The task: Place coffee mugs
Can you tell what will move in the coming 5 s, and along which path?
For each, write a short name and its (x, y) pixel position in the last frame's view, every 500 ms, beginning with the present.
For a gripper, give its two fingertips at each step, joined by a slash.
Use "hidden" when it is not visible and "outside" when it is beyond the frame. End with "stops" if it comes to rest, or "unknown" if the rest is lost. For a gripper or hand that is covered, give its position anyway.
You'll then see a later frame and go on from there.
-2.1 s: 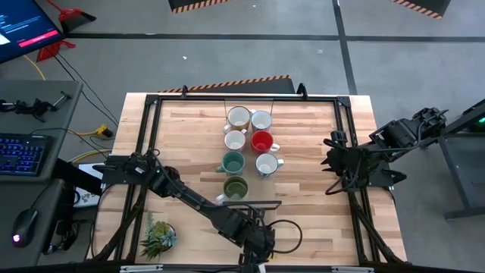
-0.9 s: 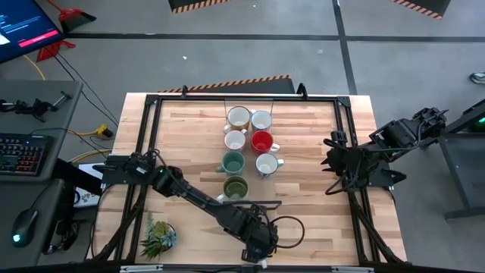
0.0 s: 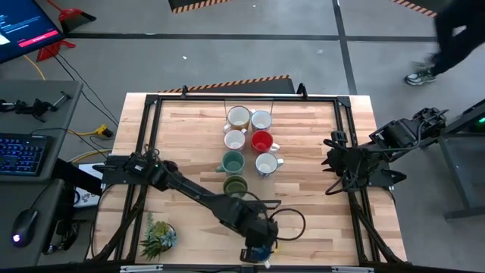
robot's left gripper: (263, 234)/(263, 239) (262, 225)/(261, 230) (216, 186)/(215, 192) (174, 161)/(174, 167) (186, 181)/(186, 185) (194, 174)/(194, 178) (198, 167)/(197, 170) (198, 166)/(198, 169) (198, 163)/(198, 166) stops
robot's right gripper: (323, 170)/(322, 166) (324, 171)/(323, 167) (323, 172)/(322, 167) (322, 172)/(322, 168) (320, 171)/(320, 166) (304, 188)/(303, 183) (286, 206)/(285, 201) (281, 213)/(278, 207) (280, 221)/(274, 209) (274, 237)/(268, 226) (261, 241)/(257, 231)

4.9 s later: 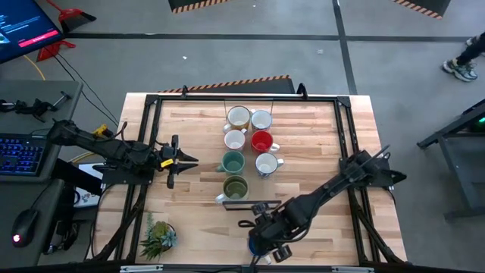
robot's right gripper: (264, 241)/(260, 232) (257, 239)/(253, 229) (259, 246)/(255, 237) (259, 246)/(255, 237) (257, 251)/(252, 242) (257, 247)/(251, 239) (255, 241)/(248, 234) (254, 243)/(247, 236) (255, 243)/(248, 237) (251, 237)/(250, 237) (245, 241)/(245, 241)

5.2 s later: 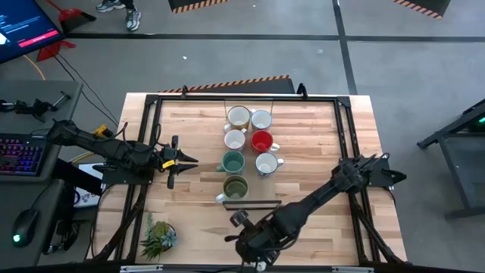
blue mug with white handle: (257, 249) (261, 215) (266, 181) (270, 147) (274, 150) (288, 163) (295, 178) (299, 187) (300, 189) (296, 188) (288, 188)
robot's right gripper: (243, 240)/(243, 240) (249, 212)/(249, 212) (264, 172)/(264, 172) (274, 133)/(274, 133) (273, 134)/(273, 134) (286, 151)/(286, 151) (295, 165)/(295, 165) (292, 177)/(292, 177) (290, 180)/(290, 180) (283, 183)/(283, 183) (275, 185)/(275, 185)

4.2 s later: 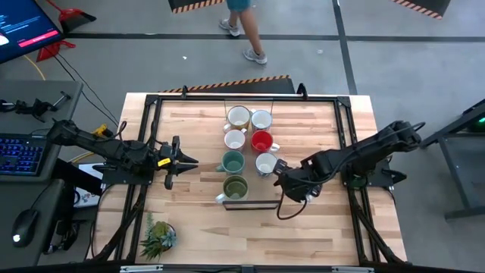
blue mug with white handle: (300, 188) (293, 188) (285, 188) (278, 187) (277, 185) (277, 186) (274, 188) stops
robot's right gripper: (288, 182)/(288, 182) (280, 184)/(280, 184) (271, 185)/(271, 185) (267, 188)/(267, 188) (264, 189)/(264, 189) (265, 190)/(265, 190) (260, 191)/(260, 191) (259, 189)/(257, 189) (260, 188)/(260, 188) stops

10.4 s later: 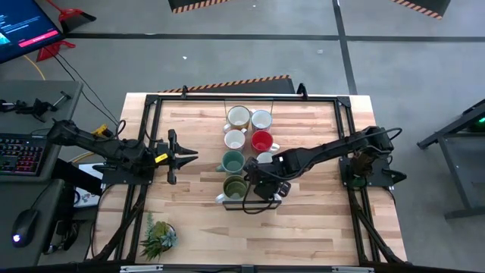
robot's left gripper: (198, 154)/(198, 157) (198, 154)/(198, 157) (198, 153)/(198, 156) (198, 153)/(199, 156) (199, 156)/(199, 159) (199, 167)/(199, 169) (199, 167)/(199, 170) (200, 167)/(199, 170) (199, 173)/(198, 175) stops
robot's right gripper: (259, 183)/(255, 180) (262, 183)/(257, 179) (279, 178)/(275, 172) (292, 178)/(289, 172) (291, 181)/(289, 174) (294, 182)/(292, 176) (293, 177)/(291, 172) stops

